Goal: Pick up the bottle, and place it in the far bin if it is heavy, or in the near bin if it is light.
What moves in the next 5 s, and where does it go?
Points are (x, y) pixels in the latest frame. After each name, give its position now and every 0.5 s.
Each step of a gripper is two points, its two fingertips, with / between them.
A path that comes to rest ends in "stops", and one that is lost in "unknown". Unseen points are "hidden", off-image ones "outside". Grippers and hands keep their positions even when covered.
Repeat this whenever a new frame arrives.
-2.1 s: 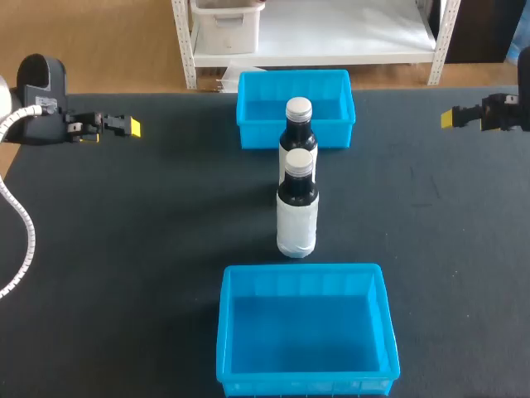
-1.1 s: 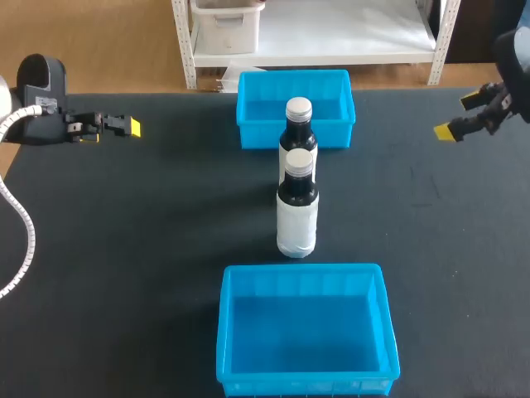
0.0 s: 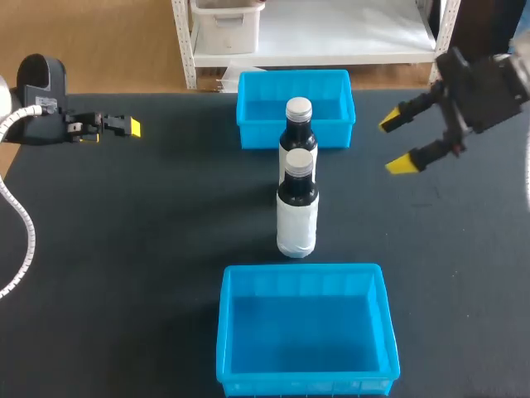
dark bottle with white label and cap: (297, 206) (297, 206) (297, 206) (297, 206) (297, 206) (297, 206) (297, 206) (297, 206) (303, 194) (325, 165) (361, 143)
robot's right gripper: (388, 168)/(381, 130) (341, 189)/(337, 150) (320, 197)/(316, 160) (302, 200)/(300, 164) (291, 201)/(290, 164) (290, 199)/(289, 167) (291, 190)/(291, 172) (290, 191)/(290, 173) (294, 180)/(293, 162) (314, 149)/(315, 130) (356, 125)/(359, 106)

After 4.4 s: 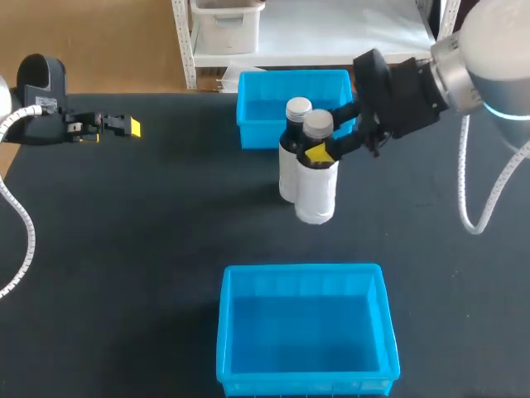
dark bottle with white label and cap: (317, 170) (356, 143) (380, 140) (404, 137) (415, 143) (390, 170) (341, 209) (290, 243) (265, 265) (266, 278) (268, 288)
robot's right gripper: (308, 155)/(309, 137) (349, 127)/(351, 109) (375, 119)/(379, 101) (401, 118)/(404, 100) (414, 122)/(415, 104) (389, 149)/(387, 128) (342, 193)/(338, 167) (281, 229)/(273, 204) (258, 253)/(248, 229) (256, 267)/(246, 244) (262, 275)/(253, 253)

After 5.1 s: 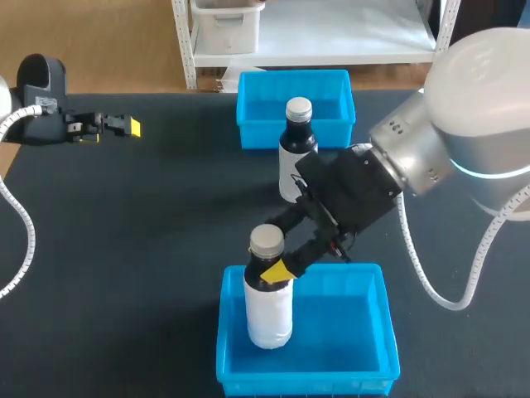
robot's right gripper: (263, 276)/(253, 254) (262, 280)/(252, 258) (266, 288)/(250, 254) (276, 291)/(252, 245) (284, 290)/(261, 244) (319, 248)/(308, 207) (372, 187)/(368, 147) (365, 144)/(363, 107) (325, 132)/(323, 99) (313, 136)/(307, 106) (303, 140)/(298, 110)

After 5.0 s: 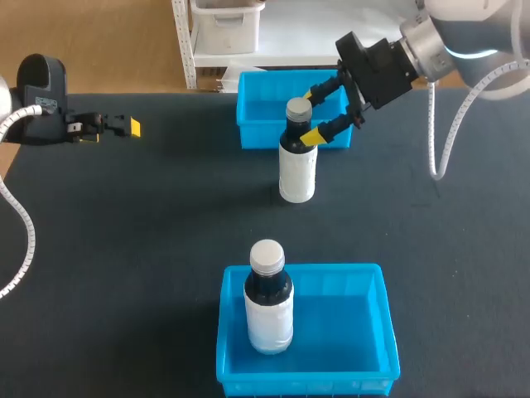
dark bottle with white label and cap: (298, 153) (298, 153) (298, 153) (299, 153) (306, 143) (336, 118) (368, 111) (392, 108) (399, 87) (381, 61) (341, 45)
robot's right gripper: (303, 140)/(298, 110) (297, 145)/(293, 114) (296, 142)/(293, 117) (294, 136)/(292, 122) (301, 124)/(299, 110) (331, 97)/(330, 83) (370, 90)/(370, 75) (392, 86)/(394, 71) (400, 69)/(402, 53) (388, 32)/(390, 17) (339, 19)/(339, 3)

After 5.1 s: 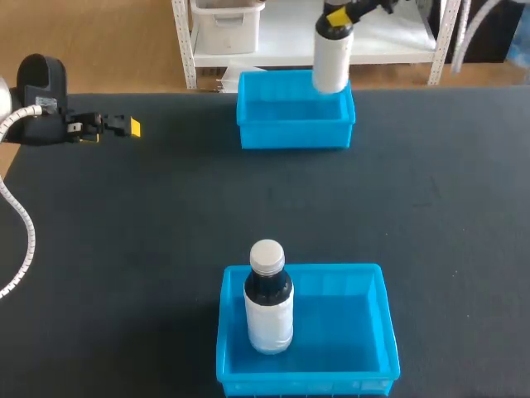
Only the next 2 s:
dark bottle with white label and cap: (333, 41) (295, 51) (278, 65) (275, 73) (272, 80)
robot's right gripper: (329, 20)/(329, 5) (290, 34)/(290, 18) (272, 48)/(273, 33) (267, 56)/(270, 42) (264, 62)/(268, 49)

